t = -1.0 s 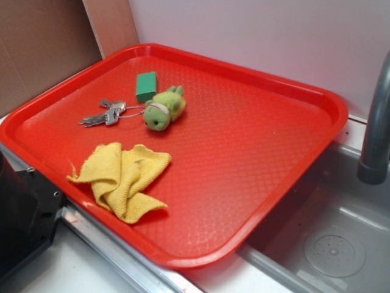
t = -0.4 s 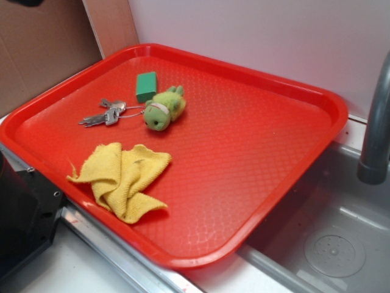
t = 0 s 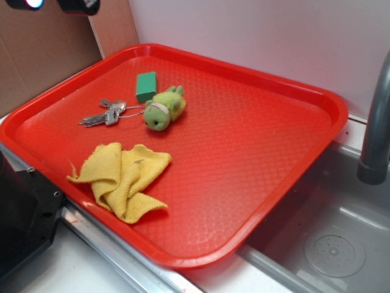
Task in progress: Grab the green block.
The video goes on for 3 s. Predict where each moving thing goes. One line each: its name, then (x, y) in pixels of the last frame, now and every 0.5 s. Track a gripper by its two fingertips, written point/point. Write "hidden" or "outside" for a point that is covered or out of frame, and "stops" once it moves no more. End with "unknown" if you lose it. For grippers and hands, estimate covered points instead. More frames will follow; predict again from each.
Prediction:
green block: (146, 87) (146, 87) (146, 87) (146, 87) (143, 88) (129, 78) (106, 43)
robot's right gripper: (35, 7)/(80, 10) (66, 34)/(114, 30) (96, 64)/(139, 56) (121, 82)/(159, 74) (135, 83)/(161, 77) (129, 74)/(157, 71) (111, 18)/(139, 22)

